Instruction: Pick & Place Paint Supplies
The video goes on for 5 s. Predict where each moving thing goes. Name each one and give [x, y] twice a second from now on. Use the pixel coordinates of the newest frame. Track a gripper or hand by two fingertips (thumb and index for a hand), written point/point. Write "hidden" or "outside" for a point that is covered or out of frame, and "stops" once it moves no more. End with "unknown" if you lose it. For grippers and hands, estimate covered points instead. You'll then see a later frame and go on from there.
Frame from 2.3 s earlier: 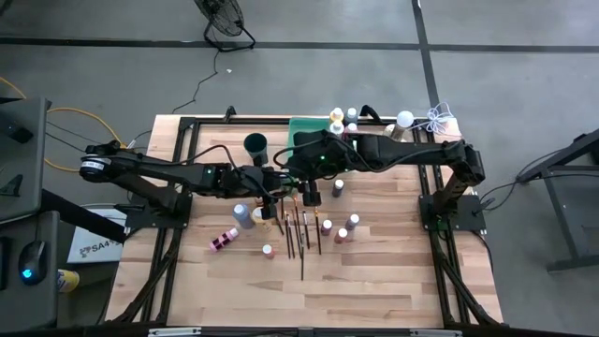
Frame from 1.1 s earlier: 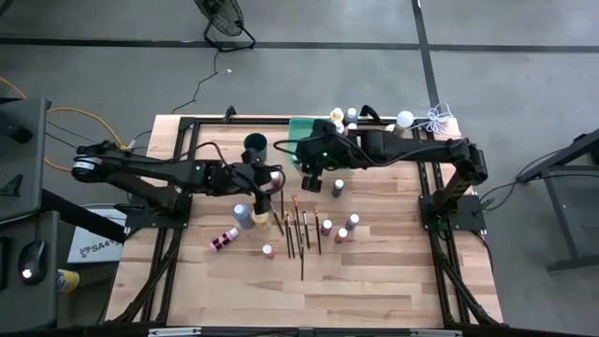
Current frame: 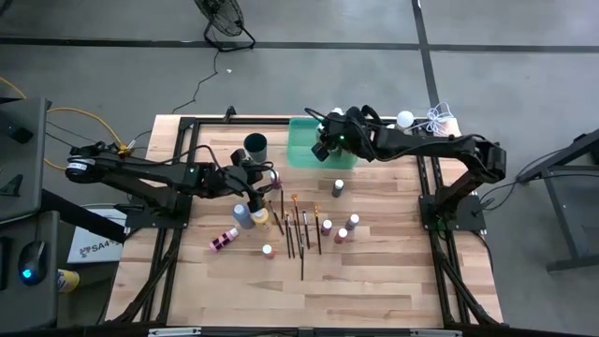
robot's left gripper: [267, 167]/[273, 182] [267, 167]/[274, 183] [268, 168]/[274, 183] [268, 168]/[274, 184] [268, 168]/[274, 184] [268, 168]/[274, 183] [262, 168]/[268, 183] [236, 180]/[243, 195] [222, 194]/[230, 207] [231, 208]/[235, 222] [236, 213]/[239, 227]
robot's right gripper: [319, 129]/[324, 125] [326, 137]/[331, 133] [328, 141]/[333, 138] [334, 141]/[340, 138] [335, 141]/[341, 138] [329, 143]/[342, 138] [326, 149]/[338, 141] [334, 168]/[346, 157] [340, 183]/[351, 171] stops

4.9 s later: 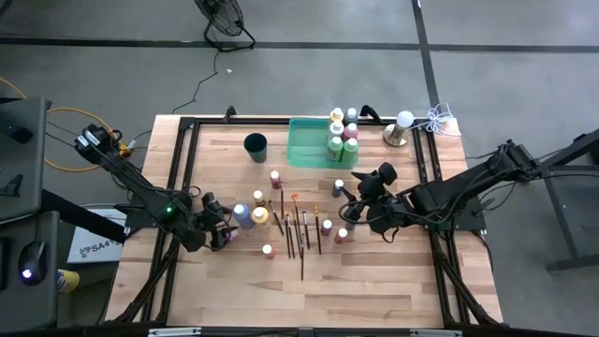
blue paint bottle: [243, 216] [243, 216] [243, 216] [243, 216] [243, 215] [243, 215] [243, 215] [253, 186] [265, 150] [290, 138] [311, 132]
robot's left gripper: [235, 212]/[238, 227] [239, 211]/[242, 229] [242, 206]/[246, 227] [245, 203]/[250, 224] [242, 196]/[248, 218] [242, 198]/[247, 215] [244, 203]/[246, 211] [245, 186]/[247, 195] [258, 137]/[262, 145] [293, 115]/[296, 122] [313, 117]/[315, 123]

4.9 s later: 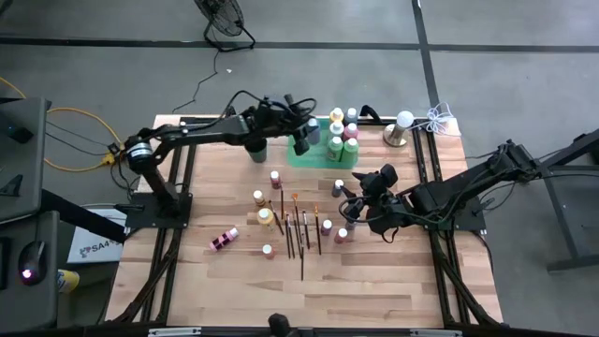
blue paint bottle: [312, 132] [309, 130] [313, 128] [318, 127] stops
operator's left hand: outside [277, 329]/[273, 316] [283, 322]/[280, 310] [289, 316]/[285, 303] [292, 311]/[285, 299] [291, 310]/[284, 298] outside outside outside outside outside
robot's left gripper: [313, 117]/[316, 123] [310, 116]/[310, 123] [315, 115]/[315, 122] [321, 114]/[321, 120] [323, 113]/[325, 119] [321, 109]/[323, 118] [319, 103]/[323, 118] [304, 109]/[305, 125] [269, 140]/[268, 157] [248, 181]/[243, 199] [255, 199]/[250, 217]

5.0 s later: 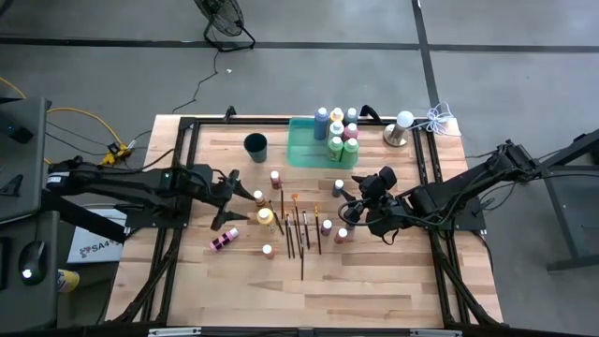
yellow paint bottle: [267, 220] [267, 220] [267, 219] [268, 218] [269, 217] [271, 211] [280, 188] [296, 149] [311, 138] [317, 136] [320, 135]
robot's left gripper: [255, 199]/[250, 217] [267, 201]/[262, 219] [271, 204]/[266, 221] [270, 209]/[268, 216] [271, 206]/[269, 214] [272, 203]/[271, 210] [281, 178]/[281, 186] [297, 141]/[298, 148] [313, 126]/[314, 132] [320, 122]/[322, 128] [321, 121]/[323, 127]
robot's right gripper: [340, 189]/[351, 178] [341, 190]/[352, 179] [342, 191]/[353, 180] [341, 191]/[352, 180] [341, 196]/[350, 183] [341, 206]/[343, 193] [353, 191]/[355, 180] stops

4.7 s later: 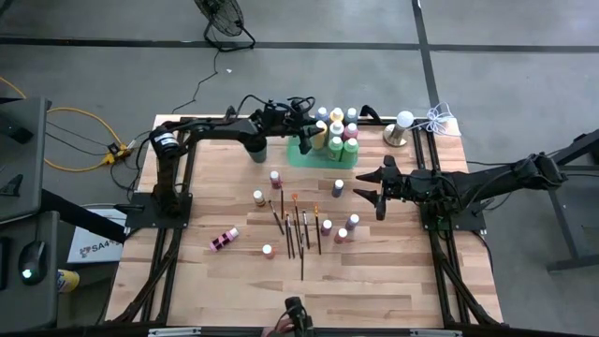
robot's left gripper: [321, 122]/[323, 128] [320, 120]/[323, 126] [322, 122]/[325, 127] [321, 119]/[326, 130] [305, 117]/[310, 130] [246, 142]/[252, 155] [224, 185]/[231, 199] [214, 217]/[220, 230] [210, 226]/[216, 240] [213, 230]/[219, 244] [216, 235]/[221, 250]

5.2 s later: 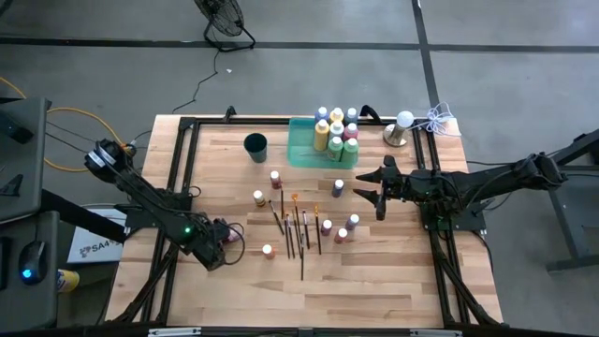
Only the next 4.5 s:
pink paint bottle with black label: [225, 240] [226, 240] [230, 235] [248, 220] [289, 208] [301, 193] [305, 194] [308, 195] [309, 193] [323, 170]
robot's left gripper: [215, 235]/[221, 250] [219, 241]/[221, 247] [223, 234]/[225, 241] [244, 214]/[246, 222] [287, 202]/[286, 209] [299, 190]/[299, 198] [303, 192]/[302, 200] [303, 192]/[302, 200] [302, 187]/[301, 198] [290, 166]/[292, 179]
robot's right gripper: [352, 189]/[355, 178] [352, 189]/[355, 178] [352, 189]/[355, 178] [352, 192]/[353, 181] [341, 192]/[342, 178] [326, 195]/[324, 181] [317, 201]/[314, 188] [315, 199]/[313, 190] [316, 195]/[315, 187] [324, 174]/[326, 167]

